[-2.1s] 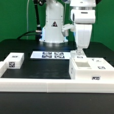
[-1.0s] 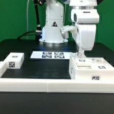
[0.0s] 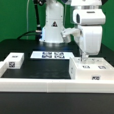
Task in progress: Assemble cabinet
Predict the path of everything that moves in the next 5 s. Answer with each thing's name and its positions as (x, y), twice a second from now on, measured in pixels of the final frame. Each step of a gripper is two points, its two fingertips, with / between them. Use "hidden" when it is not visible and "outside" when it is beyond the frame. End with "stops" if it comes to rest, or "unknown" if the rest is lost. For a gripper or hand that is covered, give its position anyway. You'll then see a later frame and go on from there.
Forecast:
gripper: (84, 62)/(83, 61) (84, 62)/(84, 61) (85, 64)/(82, 60) (87, 66)/(81, 58) (82, 56)/(83, 52) (81, 57)/(84, 52) (75, 56)/(92, 52) (75, 55)/(98, 53) (79, 56)/(102, 54) (81, 58)/(103, 57) (80, 59)/(102, 57)

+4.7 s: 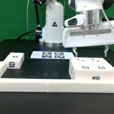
white cabinet door with handle: (84, 64) (84, 64) (84, 64) (84, 64) (84, 64) (84, 64) (84, 64) (84, 64) (83, 63) (83, 63) (82, 61)
white cabinet body: (91, 69) (91, 69) (91, 69) (91, 69) (91, 69) (91, 69) (91, 69) (91, 69) (91, 68) (91, 68) (89, 66)
gripper: (80, 59)/(102, 57) (80, 59)/(102, 58) (75, 62)/(97, 61) (73, 63)/(95, 62) (72, 68)/(94, 68) (72, 69)/(94, 68) (73, 69)/(94, 69) (76, 69)/(92, 69) (83, 69)/(86, 69) (84, 69)/(84, 69) (84, 65)/(84, 65)

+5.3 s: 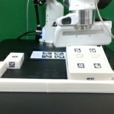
white cabinet door with handle: (79, 58) (80, 58) (81, 57) (82, 57) (80, 57) (79, 57) (79, 58) (80, 65) stops
white cabinet body: (87, 64) (88, 62) (89, 61) (89, 60) (87, 59) (87, 59) (87, 59) (89, 62) stops
gripper: (82, 59)/(82, 59) (83, 55)/(83, 55) (84, 49)/(84, 49) (85, 46)/(85, 46) (84, 42)/(84, 42) (85, 40)/(85, 40) (85, 37)/(85, 37) (87, 37)/(87, 37) (80, 38)/(93, 37) (75, 38)/(98, 36) (70, 44)/(92, 42)

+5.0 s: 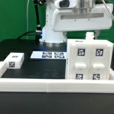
white rectangular cabinet top: (14, 60) (14, 60) (14, 60) (14, 60) (14, 60) (14, 60) (14, 60) (15, 60) (15, 60) (21, 51) (37, 36)
gripper: (70, 44)/(92, 42) (66, 45)/(89, 44) (42, 49)/(63, 48) (28, 49)/(50, 49) (11, 51)/(32, 51) (4, 54)/(25, 53) (4, 58)/(24, 58) (6, 60)/(23, 60) (8, 60)/(22, 60) (12, 52)/(26, 52) (29, 34)/(44, 33)

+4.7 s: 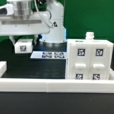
white rectangular cabinet top: (24, 46) (46, 29) (56, 26) (65, 22) (79, 23) (85, 26) (88, 27) (91, 28) (92, 29) (92, 30) (90, 30)
gripper: (18, 44)/(32, 44) (38, 29)/(54, 28) (45, 28)/(62, 27) (58, 23)/(75, 22) (72, 25)/(91, 24) (72, 26)/(90, 25) (78, 29)/(97, 28) (80, 32)/(99, 31) (80, 31)/(100, 30) (79, 34)/(99, 33) (78, 35)/(97, 33)

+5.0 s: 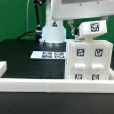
white rectangular cabinet top: (90, 30) (90, 30) (90, 30) (90, 30) (90, 30) (91, 30) (90, 30) (88, 30) (90, 31) (92, 32) (92, 33)
gripper: (78, 35)/(97, 33) (73, 35)/(101, 33) (71, 28)/(100, 26) (68, 32)/(95, 31) (72, 32)/(100, 30) (75, 33)/(101, 31) (77, 32)/(97, 30) (78, 32)/(98, 31) (83, 32)/(96, 31) (89, 32)/(92, 32) (90, 30)/(94, 30)

